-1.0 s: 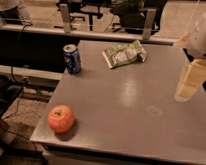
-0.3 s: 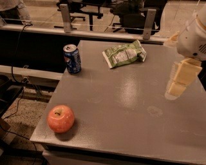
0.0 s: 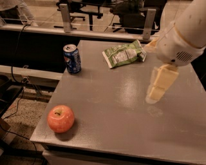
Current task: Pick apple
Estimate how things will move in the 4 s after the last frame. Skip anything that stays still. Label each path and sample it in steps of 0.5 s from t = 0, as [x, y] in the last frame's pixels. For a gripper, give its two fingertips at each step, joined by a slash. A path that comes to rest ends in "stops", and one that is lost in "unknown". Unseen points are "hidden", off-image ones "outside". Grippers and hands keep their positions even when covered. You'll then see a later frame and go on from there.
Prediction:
red apple: [61, 119] [61, 119] [61, 119] [61, 119] [61, 119] [61, 119] [61, 119] [70, 104] [84, 83]
robot gripper: [150, 101]/[145, 49] [124, 110]/[117, 58] [102, 117]/[94, 65] [86, 126]/[75, 74] [75, 139]/[60, 86] [68, 137]/[57, 97] [62, 134]/[54, 107] [70, 119]/[63, 92] [84, 98]/[77, 70]

